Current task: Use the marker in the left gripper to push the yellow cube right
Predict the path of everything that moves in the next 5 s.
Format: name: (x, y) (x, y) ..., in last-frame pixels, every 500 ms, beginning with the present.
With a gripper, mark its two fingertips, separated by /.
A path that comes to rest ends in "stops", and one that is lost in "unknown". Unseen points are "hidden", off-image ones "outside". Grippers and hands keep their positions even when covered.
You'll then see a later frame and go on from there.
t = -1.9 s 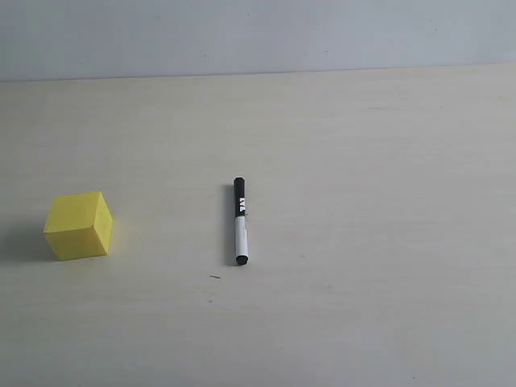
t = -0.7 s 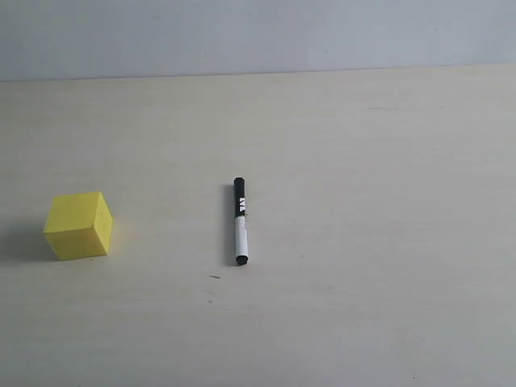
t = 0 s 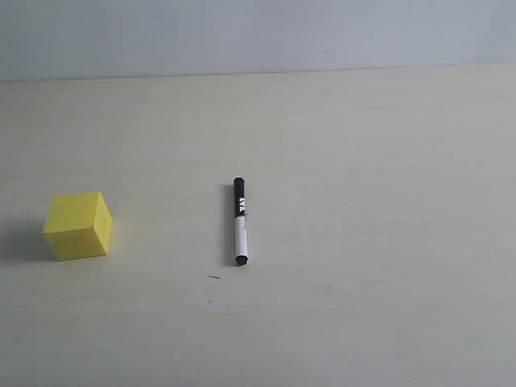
robot's left gripper: outside outside outside outside (212, 149)/(213, 149) (226, 182)/(285, 191) (212, 197)/(269, 200) (214, 212)/(269, 216) (214, 216)/(268, 220) (219, 231)/(263, 234) (231, 233)/(247, 235)

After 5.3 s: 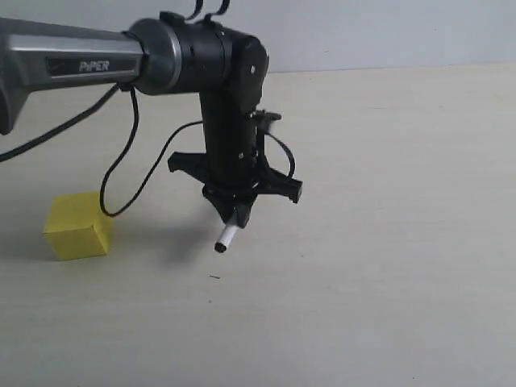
black and white marker: (236, 217) (218, 148) (199, 80) (149, 84) (79, 136) (8, 188) (8, 203) (8, 217) (6, 247) (17, 242) (28, 237)
yellow cube: (78, 226) (78, 226) (78, 226) (78, 226) (78, 226) (78, 226) (78, 226) (78, 226) (78, 226) (93, 226) (108, 226)
robot's left gripper: (230, 222)/(244, 226) (250, 129)/(264, 136) (224, 93)/(235, 103) (137, 56)/(143, 69) (44, 95)/(46, 108) outside outside outside outside outside (6, 237)/(0, 250)

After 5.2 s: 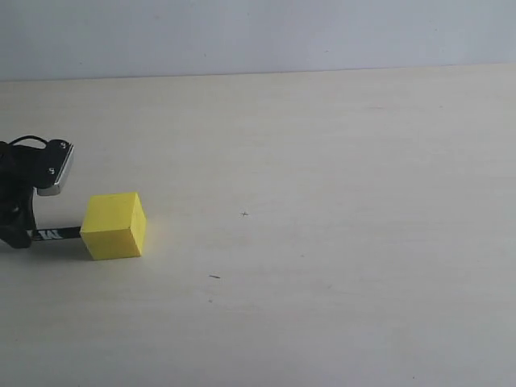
black and white marker: (32, 235) (11, 235) (35, 231) (58, 227) (87, 226) (124, 227) (139, 221) (149, 212) (133, 220) (155, 220) (181, 216)
yellow cube: (114, 226) (114, 226) (136, 227) (158, 228) (182, 226) (208, 222) (219, 222) (225, 222) (230, 223) (245, 222) (259, 220)
robot's left gripper: (28, 236)/(21, 249) outside (55, 224)/(49, 237) (27, 228)/(19, 240) (43, 235)/(37, 247) (107, 231)/(104, 243) (89, 226)/(85, 239) (128, 206)/(124, 219) (118, 217)/(115, 230) (136, 227)/(132, 241) (141, 225)/(138, 238)

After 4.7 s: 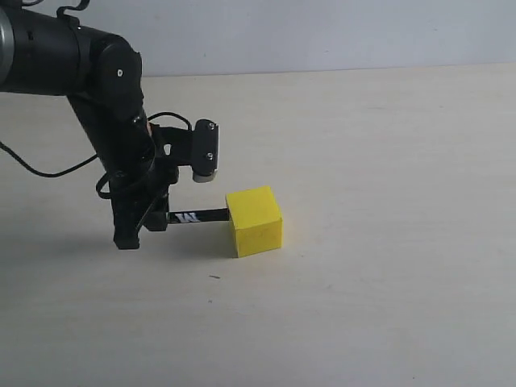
black and white marker: (176, 218) (184, 215) (193, 213) (194, 210) (200, 208) (228, 213) (226, 214) (240, 208) (277, 210) (244, 208) (254, 219)
yellow cube: (254, 221) (263, 220) (272, 219) (276, 219) (276, 219) (307, 223) (320, 223) (352, 223) (356, 225) stops
robot's left gripper: (162, 218)/(159, 232) (128, 224)/(127, 237) (170, 218)/(169, 230) (151, 207)/(150, 219) (179, 200)/(176, 212) (190, 213)/(187, 225) (249, 214)/(247, 226) (204, 198)/(202, 209) (264, 205)/(260, 218) (236, 207)/(234, 219) (241, 221)/(239, 234)

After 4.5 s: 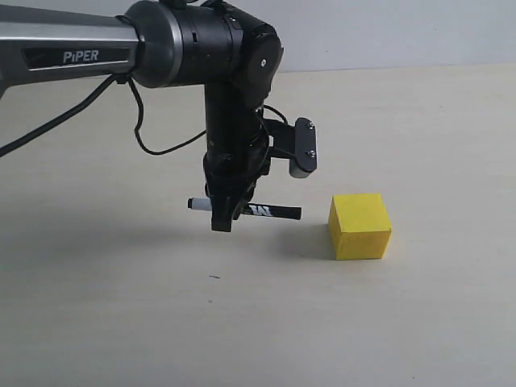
black and white marker: (244, 208) (254, 219) (259, 226) (263, 220) (306, 221) (298, 222) (298, 224) (322, 224) (304, 217) (276, 224) (285, 221)
yellow cube: (360, 227) (360, 227) (360, 227) (365, 227) (389, 229) (389, 229) (392, 229) (406, 229) stops
robot's left gripper: (236, 207)/(234, 219) (241, 221)/(239, 234) (249, 229)/(248, 240) (250, 218)/(250, 229) (288, 214)/(288, 226) (257, 206)/(256, 217) (286, 226)/(285, 238) (305, 221)/(304, 234) (292, 212)/(292, 225) (258, 225)/(258, 237) (274, 216)/(275, 228)

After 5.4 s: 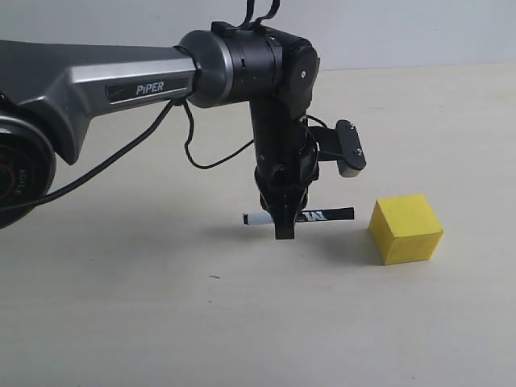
black and white marker: (298, 216) (330, 209) (309, 198) (343, 235) (342, 232) (360, 227) (331, 218) (323, 218) (325, 218) (339, 222) (353, 227)
yellow cube: (406, 229) (412, 229) (427, 231) (427, 231) (432, 233) (442, 235) stops
robot's left gripper: (285, 217)/(286, 229) (316, 211)/(318, 224) (297, 201)/(298, 213) (326, 231)/(326, 244) (326, 232)/(327, 245) (345, 226)/(346, 240) (317, 220)/(319, 233) (307, 218)/(309, 231) (311, 212)/(313, 225) (323, 211)/(325, 224) (333, 218)/(334, 232)

